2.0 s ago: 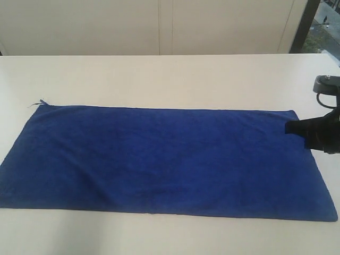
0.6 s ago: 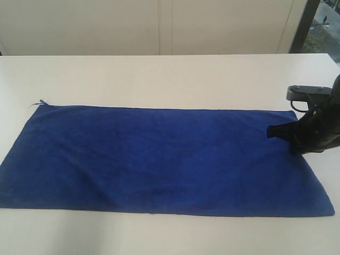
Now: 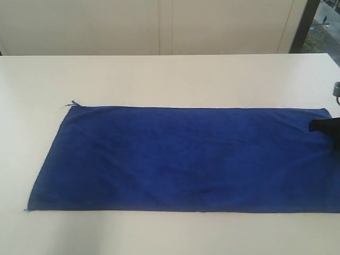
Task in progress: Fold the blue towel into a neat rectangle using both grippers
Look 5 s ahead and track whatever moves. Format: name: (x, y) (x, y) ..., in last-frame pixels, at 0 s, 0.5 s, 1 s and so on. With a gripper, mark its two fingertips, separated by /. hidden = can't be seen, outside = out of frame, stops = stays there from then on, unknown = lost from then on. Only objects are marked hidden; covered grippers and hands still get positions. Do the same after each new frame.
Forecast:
blue towel: (196, 160) (210, 159) (192, 159) (167, 160) (142, 161) (131, 160) (119, 159) (119, 159) (119, 159) (138, 157) (169, 154)
right gripper: (336, 149)/(339, 149) outside outside outside (87, 147)/(90, 146) (79, 148)/(82, 147) (72, 149)/(75, 147) (80, 150)/(94, 140) (137, 129)/(144, 126) (183, 126)/(186, 126) (221, 136)/(225, 136)

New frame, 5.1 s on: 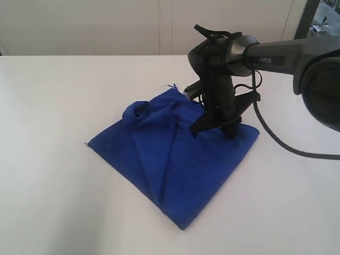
blue towel: (175, 153) (177, 156) (177, 156) (167, 151) (168, 142) (168, 142) (170, 143) (178, 149) (183, 154) stops
right gripper: (228, 138)/(232, 138) (218, 121)/(222, 121) (126, 152)/(130, 152) (116, 147)/(120, 146) (123, 119)/(127, 118) (141, 100)/(145, 99) (208, 144)/(211, 144) (226, 166)/(229, 166) (218, 139)/(222, 139) (232, 156)/(236, 155) (246, 176)/(249, 176)

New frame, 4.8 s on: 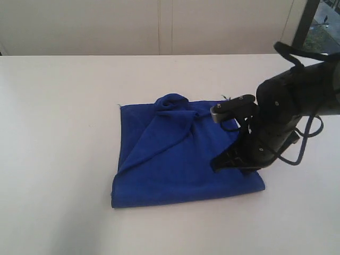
right gripper: (244, 174)/(248, 174) (248, 179)/(251, 179) (251, 184)/(254, 184) (265, 158)/(269, 158) (277, 151)/(281, 151) (282, 152)/(300, 156) (263, 140)/(282, 143) (226, 122)/(239, 122) (211, 117)/(224, 118) (196, 112)/(209, 114) (190, 110)/(202, 114)

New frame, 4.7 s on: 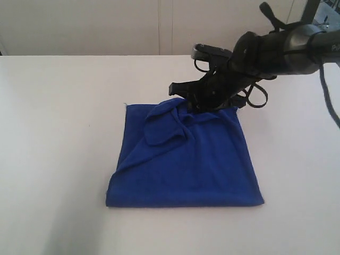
right gripper: (190, 110)/(203, 112) (190, 110)/(201, 116) (190, 110)/(199, 120) (189, 111)/(195, 119) (190, 111)/(193, 113) (198, 102)/(202, 103) (218, 102)/(221, 103) (232, 97)/(235, 98) (233, 97)/(236, 98) (233, 97)/(236, 98) (236, 95)/(240, 96)
left gripper: outside outside outside outside outside outside (79, 127)/(79, 135) (134, 124)/(134, 131) (157, 128)/(158, 136) (154, 138)/(156, 147) (159, 130)/(158, 136)

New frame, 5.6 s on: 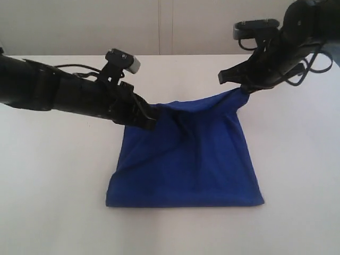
blue towel: (186, 154) (186, 162) (185, 170) (185, 178) (189, 186) (192, 194) (188, 190) (185, 186) (184, 182) (188, 178) (185, 171)
right gripper: (243, 90)/(246, 91) (272, 107)/(276, 110) (301, 124)/(305, 128) (330, 141)/(334, 147) (329, 151)/(332, 156) (328, 160)/(330, 166) (299, 144)/(301, 148) (269, 127)/(272, 130) (250, 115)/(253, 117) (244, 112)/(247, 113) (238, 103)/(241, 104)
left gripper: (158, 112)/(157, 118) (126, 147)/(125, 154) (95, 182)/(93, 190) (63, 217)/(62, 226) (63, 213)/(62, 223) (63, 209)/(62, 219) (79, 173)/(78, 181) (95, 137)/(95, 142) (112, 115)/(112, 119) (128, 114)/(127, 118) (121, 104)/(121, 108)

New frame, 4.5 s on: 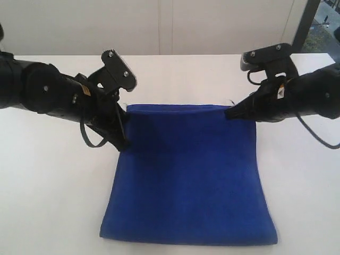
blue towel: (188, 178) (186, 171) (184, 166) (185, 162) (185, 158) (185, 158) stops
right gripper: (244, 112)/(248, 114) (238, 103)/(241, 105) (234, 99)/(237, 100) (232, 98)/(235, 99) (230, 97)/(233, 98) (230, 98)/(237, 99) (232, 100)/(242, 101) (245, 99)/(261, 107) (250, 142)/(268, 148) (251, 191)/(268, 193) (252, 212)/(267, 214)
left gripper: (128, 115)/(127, 119) (122, 105)/(122, 109) (121, 99)/(121, 104) (124, 98)/(125, 103) (127, 97)/(128, 102) (128, 97)/(130, 109) (129, 97)/(131, 116) (126, 102)/(124, 112) (132, 139)/(124, 150) (137, 179)/(127, 192) (134, 202)/(128, 211)

